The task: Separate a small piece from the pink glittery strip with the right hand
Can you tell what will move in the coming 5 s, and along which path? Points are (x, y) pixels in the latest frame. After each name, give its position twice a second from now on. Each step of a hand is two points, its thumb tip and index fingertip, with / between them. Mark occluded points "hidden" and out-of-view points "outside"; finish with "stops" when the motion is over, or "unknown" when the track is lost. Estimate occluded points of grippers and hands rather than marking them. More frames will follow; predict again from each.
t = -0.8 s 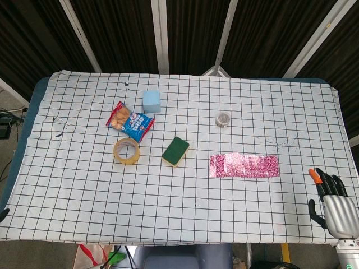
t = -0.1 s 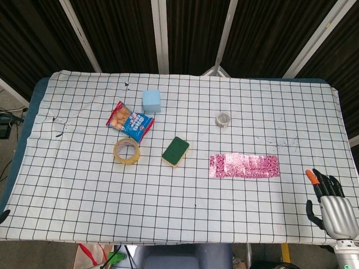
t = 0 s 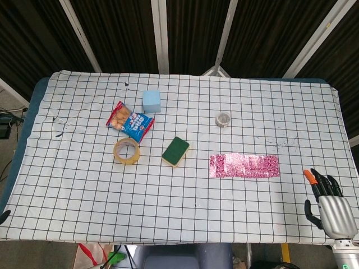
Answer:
pink glittery card: (217, 166) (217, 166) (217, 166) (217, 166) (217, 166) (217, 166) (216, 167) (209, 168) (202, 170) (197, 173) (195, 174)
right robot hand: (307, 201)/(306, 171) (284, 192)/(280, 163) (257, 180)/(247, 157) (234, 184)/(222, 164) (228, 186)/(217, 168) (227, 184)/(216, 167) (227, 185)/(216, 168) (218, 187)/(208, 170) (210, 190)/(199, 173) (204, 190)/(193, 173) (209, 187)/(198, 169)

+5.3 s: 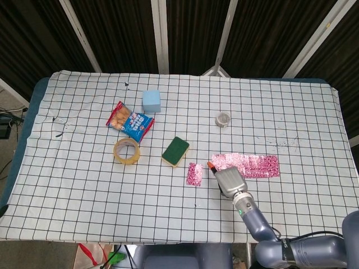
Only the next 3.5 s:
pink glittery card: (219, 165) (219, 165) (219, 166) (219, 170) (221, 178) (227, 186) (231, 195) (232, 198)
right robot hand: (220, 182)/(209, 164) (227, 183)/(217, 166) (227, 185)/(216, 168) (227, 190)/(216, 173) (229, 197)/(217, 180) (234, 206)/(223, 188) (240, 215)/(228, 197) (237, 210)/(224, 191)

